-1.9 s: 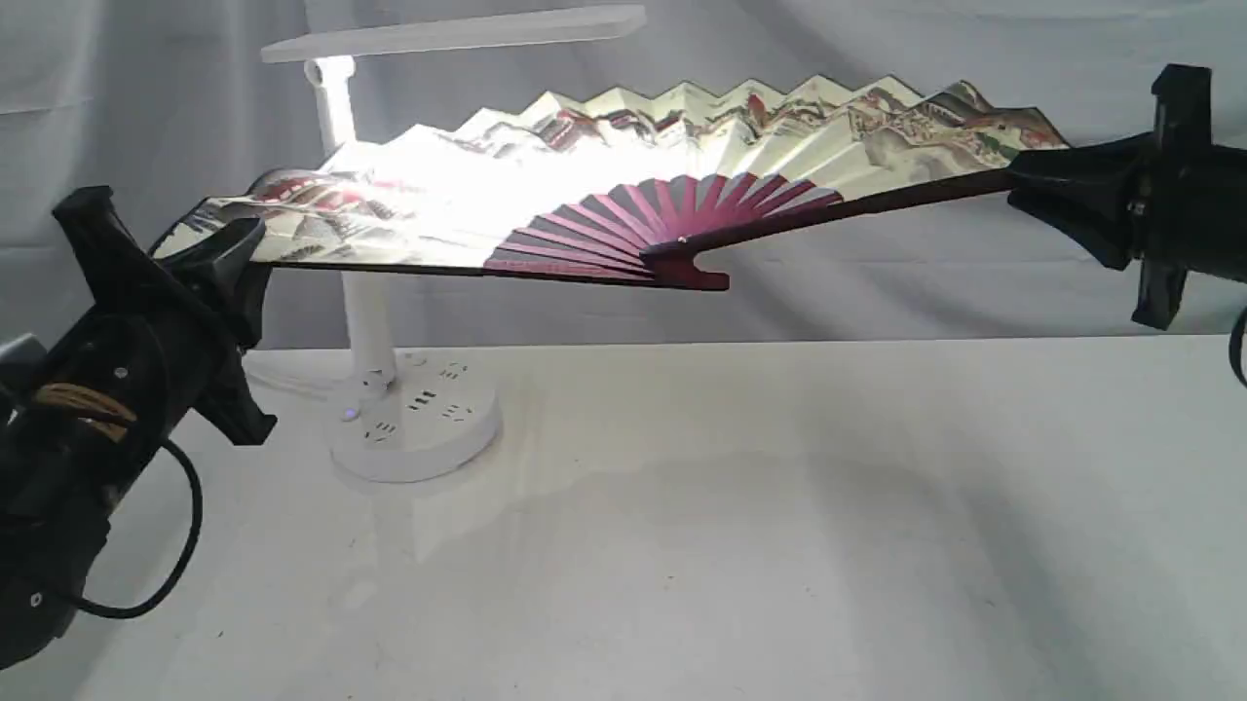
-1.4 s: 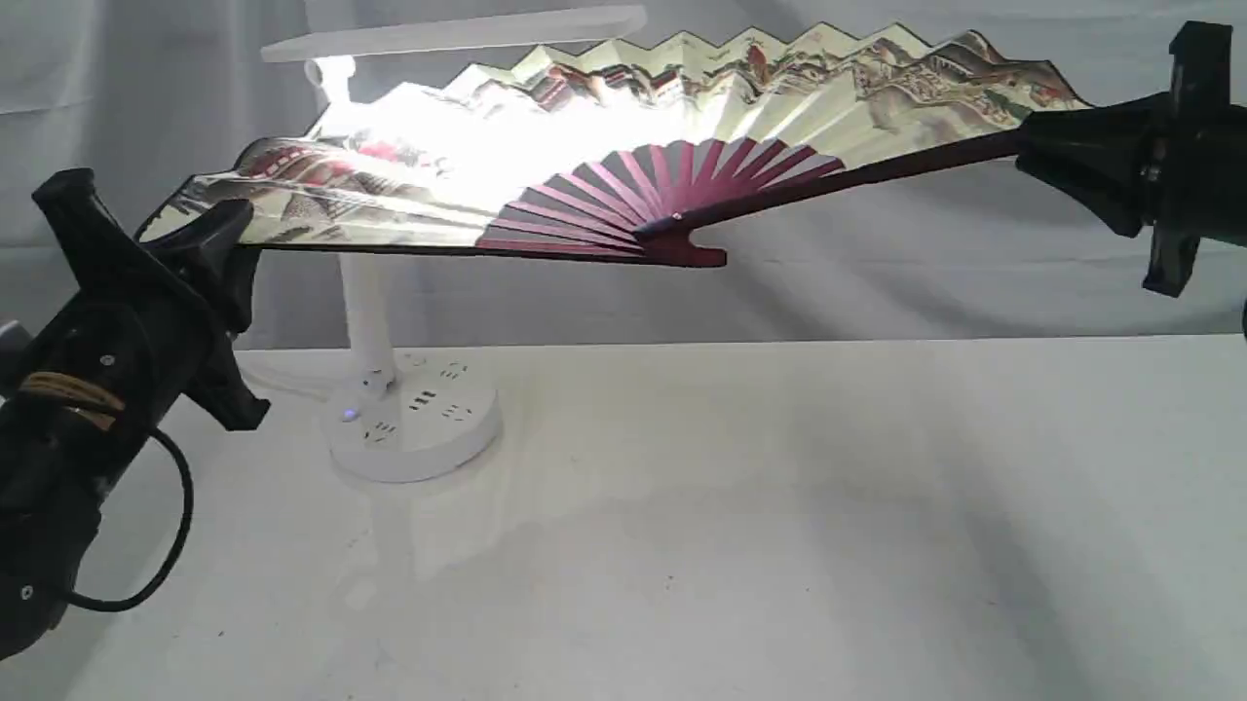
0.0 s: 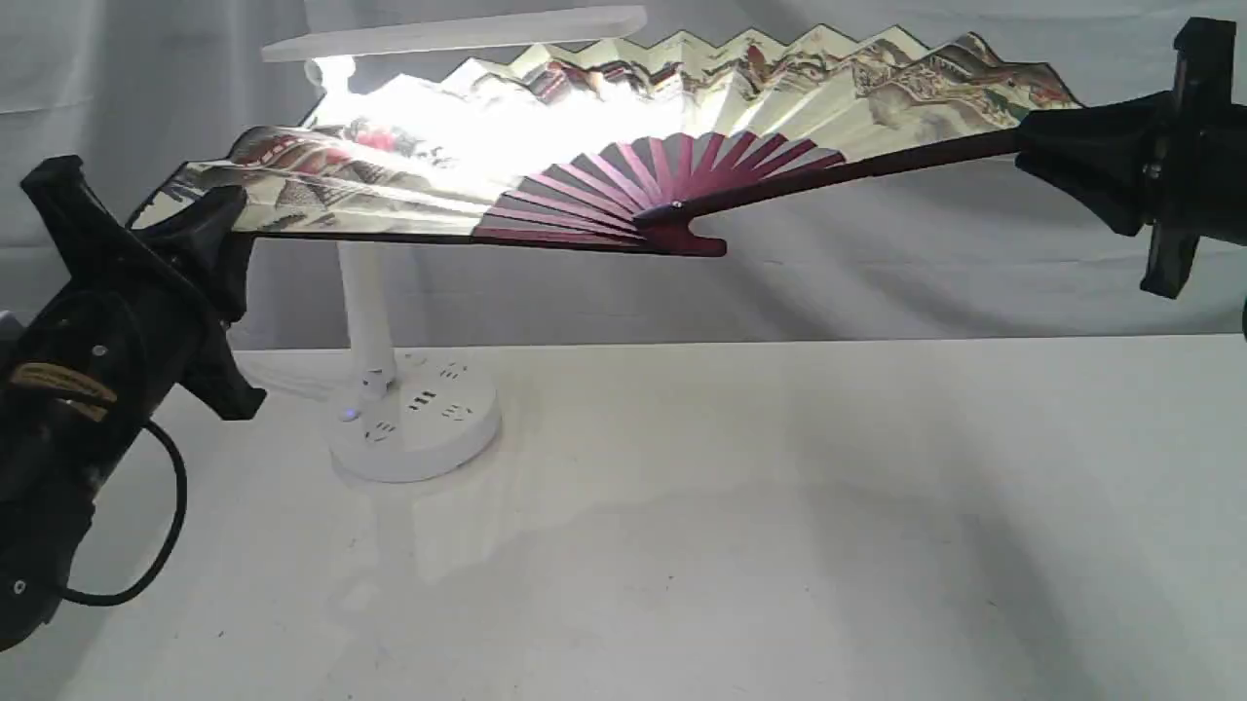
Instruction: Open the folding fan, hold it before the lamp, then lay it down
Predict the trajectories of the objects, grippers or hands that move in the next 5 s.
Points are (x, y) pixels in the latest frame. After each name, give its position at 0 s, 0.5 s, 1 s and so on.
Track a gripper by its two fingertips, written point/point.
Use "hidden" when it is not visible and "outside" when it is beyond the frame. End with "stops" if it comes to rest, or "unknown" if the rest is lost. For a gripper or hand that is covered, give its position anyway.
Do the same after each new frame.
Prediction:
painted folding fan: (616, 144) (616, 144) (629, 183) (657, 265) (690, 350) (766, 415) (809, 434) (846, 446) (881, 460) (881, 491) (881, 495)
robot's left gripper: (240, 200)/(236, 194) (240, 200)/(236, 194) (246, 206)/(242, 200) (275, 276)/(271, 270) (346, 352)/(344, 346) (422, 426)/(420, 421) (464, 440)/(463, 436) (472, 451)/(469, 433) (474, 442)/(469, 414) (498, 463)/(488, 400) (485, 457)/(478, 395)
robot's right gripper: (1017, 132)/(1017, 152) (1017, 132)/(1017, 152) (1017, 132)/(1017, 153) (1010, 242)/(1012, 263) (1096, 354)/(1099, 375) (1163, 412)/(1169, 432) (1194, 436)/(1203, 456) (1207, 443)/(1216, 463) (1231, 456)/outside (1239, 466)/outside (1232, 431)/outside

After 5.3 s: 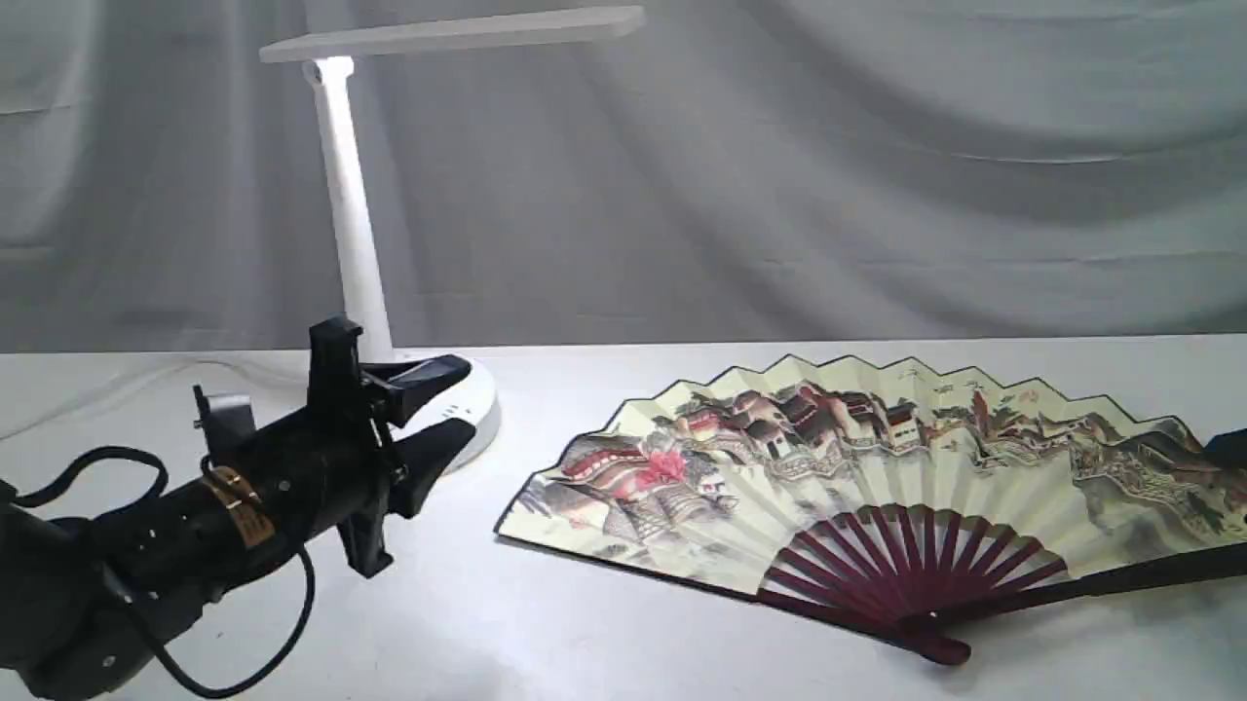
robot's left gripper: (473, 424)/(467, 360) (364, 453)/(390, 399) (192, 495)/(238, 461) (128, 542)/(128, 542) (134, 533)/(134, 533) (79, 508)/(79, 508) (91, 498)/(91, 498) (91, 498)/(91, 498) (88, 496)/(89, 496) (42, 451)/(42, 451) outside
robot's right gripper: (1207, 447)/outside (1145, 439)/(1197, 495) (1125, 502)/(1192, 526) (1101, 525)/(1169, 534) (1127, 542)/(1157, 545) (1062, 547)/(1088, 544) (1098, 549)/(1098, 549) (1175, 553)/(1175, 553) (1208, 555)/(1208, 555) (1229, 487)/(1229, 487) outside

